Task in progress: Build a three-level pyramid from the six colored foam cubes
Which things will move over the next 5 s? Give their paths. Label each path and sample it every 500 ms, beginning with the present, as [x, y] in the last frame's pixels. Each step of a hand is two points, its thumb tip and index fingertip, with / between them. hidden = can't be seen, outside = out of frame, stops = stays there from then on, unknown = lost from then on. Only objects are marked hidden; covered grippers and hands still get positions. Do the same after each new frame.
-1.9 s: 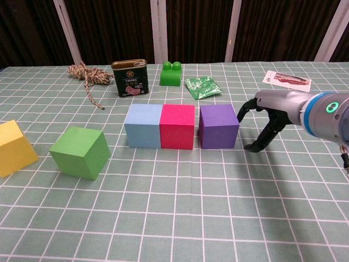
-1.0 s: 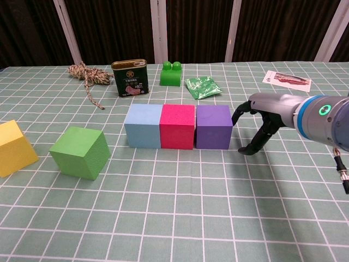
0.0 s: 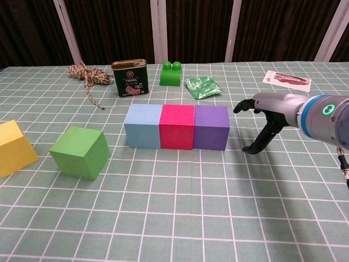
green foam cube: [81, 152] [81, 152] [81, 152] [81, 152] [81, 152] [81, 152] [81, 152] [81, 152] [81, 152] [78, 156] [85, 129]
left robot hand: outside outside outside outside outside [0, 117]/[19, 82] [40, 138]/[63, 100] [59, 158]/[85, 118] [66, 161]/[87, 127] [71, 165]/[85, 133] [80, 136]/[90, 103]
right robot hand: [243, 150]/[235, 112] [280, 136]/[270, 92] [329, 131]/[313, 80] [330, 129]/[314, 78] [330, 117]/[314, 67] [331, 113]/[315, 62] [329, 115]/[313, 64] [327, 116]/[311, 65] [325, 117]/[309, 67] stops

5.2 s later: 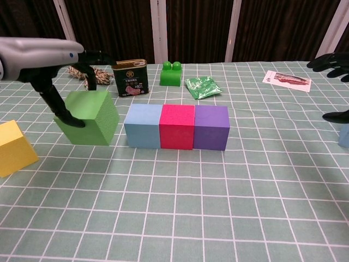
green foam cube: [88, 118] [119, 86] [159, 80] [175, 82] [184, 88] [191, 93] [195, 97] [198, 100] stops
left robot hand: [83, 125]/[92, 91] [117, 91]/[123, 58] [162, 80]/[160, 54] [179, 82]/[175, 56] [189, 87]/[184, 62] [196, 93]/[191, 66] [200, 97]/[195, 71] [203, 100]/[198, 73] [204, 101]/[199, 74] stops
right robot hand: [323, 116]/[308, 65] [328, 108]/[315, 58] [328, 104]/[317, 57] [329, 99]/[319, 54] [330, 97]/[320, 52] stops

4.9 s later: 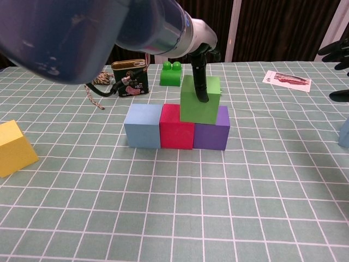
yellow foam cube: [8, 148] [8, 148] [8, 148] [8, 148] [8, 148] [8, 148] [8, 148] [8, 148] [8, 148] [7, 148] [19, 134]
left robot hand: [204, 101]/[200, 75] [204, 103]/[205, 70] [203, 92]/[204, 57] [163, 70]/[169, 28] [89, 62]/[108, 12] [28, 91]/[61, 44] [0, 131]/[6, 80] [0, 148]/[11, 94] [0, 159]/[32, 114] [0, 157]/[24, 127] [5, 142]/[25, 111]
right robot hand: [330, 96]/[319, 53] [330, 96]/[319, 53] [331, 95]/[320, 53] [335, 93]/[325, 50] [340, 91]/[333, 48] [345, 88]/[344, 45] [344, 91]/[345, 47] [344, 95]/[345, 49] [345, 98]/[346, 53] [344, 100]/[342, 55] [342, 101]/[337, 57]

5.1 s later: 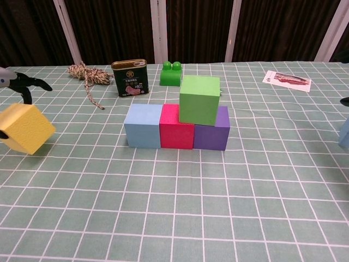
yellow foam cube: [23, 128] [48, 120] [66, 120] [73, 123] [74, 124] [74, 124] [74, 124] [74, 124] [74, 124] [73, 124] [77, 113]
left robot hand: [7, 137]/[28, 105] [42, 127]/[50, 97] [63, 126]/[66, 98] [61, 127]/[69, 99] [67, 106]/[78, 74] [74, 97]/[85, 67] [72, 109]/[82, 81] [66, 124]/[78, 96] [60, 127]/[77, 99] [61, 128]/[75, 103] [66, 116]/[77, 92]
right robot hand: [341, 101]/[336, 57] [339, 101]/[334, 57] [338, 101]/[333, 56] [337, 101]/[330, 56] [336, 102]/[329, 56] [336, 100]/[329, 54] [336, 100]/[329, 55] [336, 101]/[329, 55] [335, 103]/[328, 58] stops

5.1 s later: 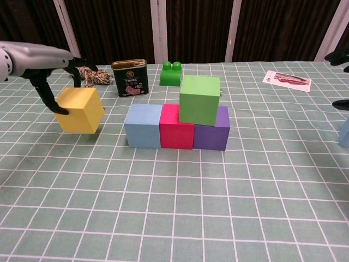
yellow foam cube: [78, 110] [104, 92] [132, 88] [150, 96] [155, 98] [155, 99] [157, 98] [159, 97] [160, 97] stops
left robot hand: [67, 113]/[77, 88] [94, 94]/[104, 68] [123, 88]/[132, 63] [144, 96]/[149, 72] [149, 97]/[153, 73] [150, 99]/[154, 75] [152, 97]/[156, 73] [155, 97]/[157, 73] [157, 97]/[159, 73] [158, 99]/[159, 74] [159, 99]/[160, 75]
right robot hand: [333, 104]/[326, 58] [333, 101]/[326, 55] [333, 98]/[326, 54] stops

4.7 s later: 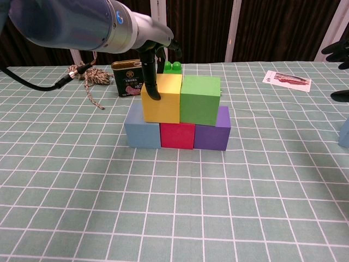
left robot hand: [158, 99]/[160, 74] [159, 100]/[161, 75] [161, 99]/[162, 75] [161, 100]/[162, 75] [160, 101]/[161, 75] [155, 99]/[159, 73] [149, 91]/[157, 62] [127, 65]/[137, 29] [83, 45]/[98, 4] outside outside
right robot hand: [332, 96]/[322, 52] [332, 96]/[322, 52] [330, 97]/[321, 52] [330, 97]/[321, 52] [330, 97]/[321, 53] [330, 98]/[321, 54] [331, 98]/[322, 54] [333, 98]/[324, 54] [335, 98]/[328, 54] [342, 83]/[343, 41] outside

